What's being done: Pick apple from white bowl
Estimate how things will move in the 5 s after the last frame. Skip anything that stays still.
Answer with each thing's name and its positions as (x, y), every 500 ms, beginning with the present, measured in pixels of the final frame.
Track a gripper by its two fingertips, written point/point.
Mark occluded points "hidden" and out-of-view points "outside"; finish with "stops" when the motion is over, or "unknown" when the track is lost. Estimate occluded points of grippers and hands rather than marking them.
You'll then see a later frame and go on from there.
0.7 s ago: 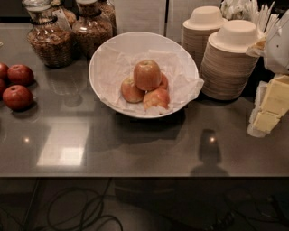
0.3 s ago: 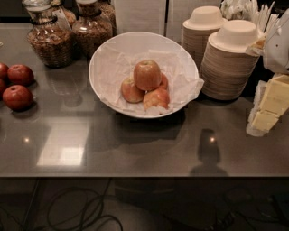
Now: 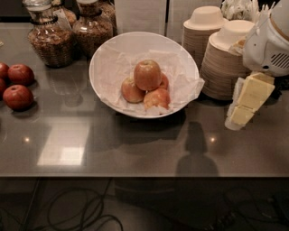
robot gripper with yellow fingers: (232, 126)/(230, 51) (214, 120)/(215, 44) (194, 111)/(201, 42) (172, 100)/(187, 43) (155, 99)/(172, 46) (143, 99)/(158, 51) (138, 97)/(150, 55) (136, 89)/(142, 66) (136, 88)/(141, 67) (135, 89)/(141, 68) (135, 83)/(140, 61)

